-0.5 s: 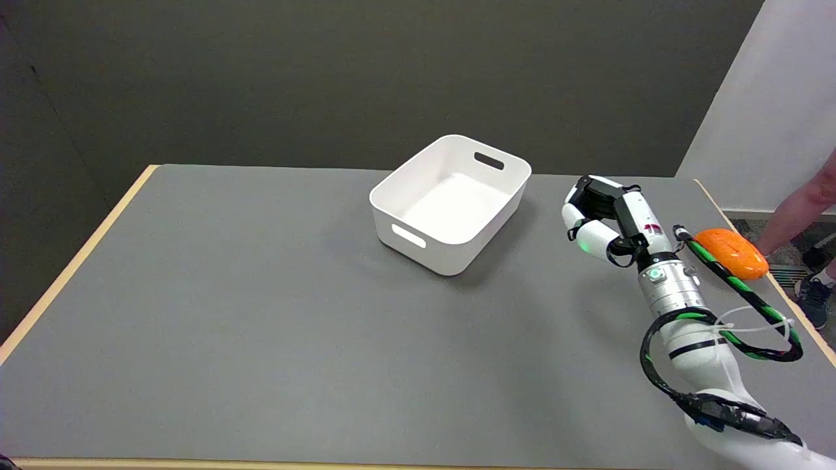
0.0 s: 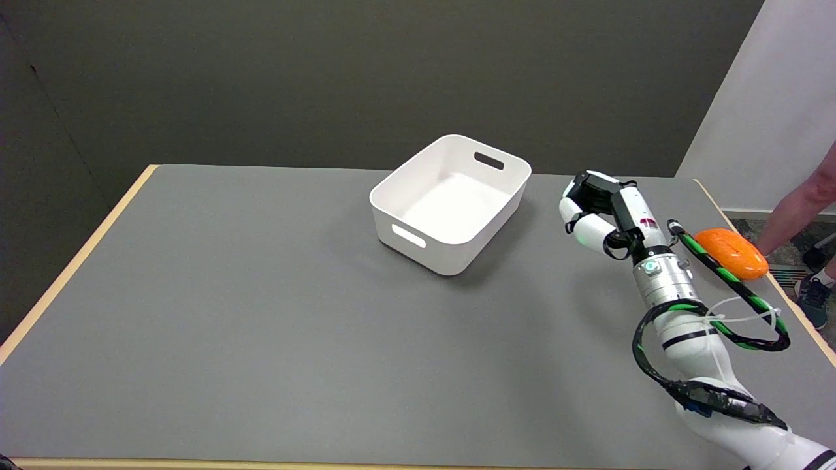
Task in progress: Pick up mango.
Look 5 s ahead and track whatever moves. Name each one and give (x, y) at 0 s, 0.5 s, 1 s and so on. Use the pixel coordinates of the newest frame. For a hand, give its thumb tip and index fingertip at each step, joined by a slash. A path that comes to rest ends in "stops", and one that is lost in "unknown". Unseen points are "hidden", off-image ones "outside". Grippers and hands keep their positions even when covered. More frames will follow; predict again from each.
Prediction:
white five-fingered robot hand: (566, 202)/(572, 195) (553, 210)/(560, 201) (540, 218)/(547, 208) (528, 226)/(534, 214) (590, 213)/(596, 202) (656, 222)/(665, 211) (684, 218)/(762, 174) (683, 214)/(760, 159) (683, 219)/(741, 184) (704, 248)/(756, 218) (712, 249)/(763, 221)

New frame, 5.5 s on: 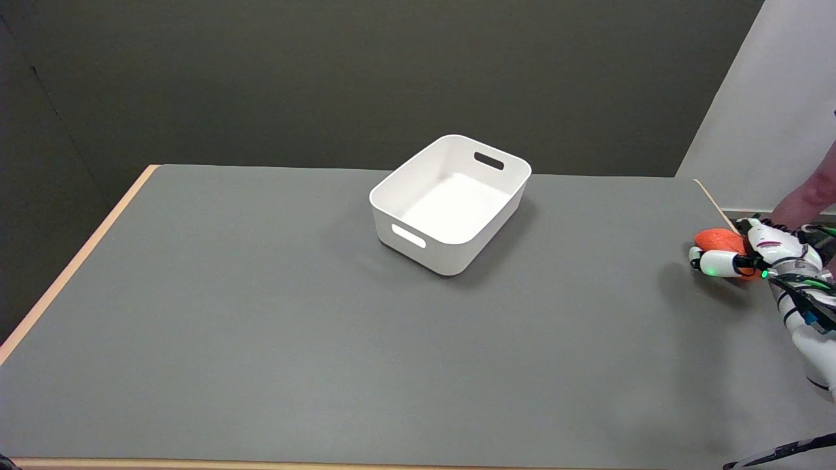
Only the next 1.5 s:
orange mango: (728, 252) (722, 253) (709, 245) (705, 153)
white five-fingered robot hand: (694, 252)/(738, 226) (698, 265)/(735, 234) (679, 259)/(721, 230) (669, 166)/(718, 137)

